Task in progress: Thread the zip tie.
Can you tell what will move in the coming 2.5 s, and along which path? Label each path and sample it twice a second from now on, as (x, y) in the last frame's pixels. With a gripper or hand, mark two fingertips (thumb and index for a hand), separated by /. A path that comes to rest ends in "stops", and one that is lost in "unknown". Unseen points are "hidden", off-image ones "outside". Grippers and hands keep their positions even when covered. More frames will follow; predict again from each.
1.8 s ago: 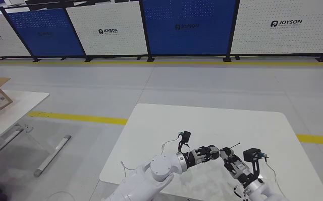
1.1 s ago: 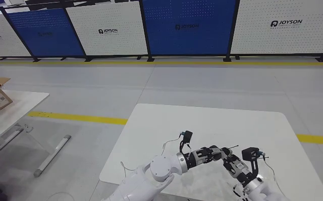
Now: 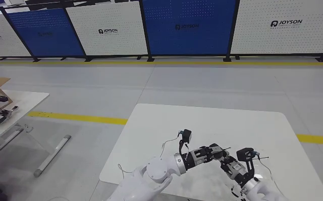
black zip tie: (220, 151) (218, 152) (216, 146) (209, 142) (202, 139) (196, 136)
robot's left gripper: (223, 147)/(223, 147) (223, 147)/(223, 147) (219, 142)/(219, 142) (204, 135)/(204, 135) (195, 133)/(195, 133) (195, 133)/(195, 133)
robot's right gripper: (216, 152)/(216, 152) (216, 152)/(216, 152) (217, 149)/(219, 148) (242, 148)/(259, 146) (273, 149)/(288, 152) (273, 149)/(288, 152)

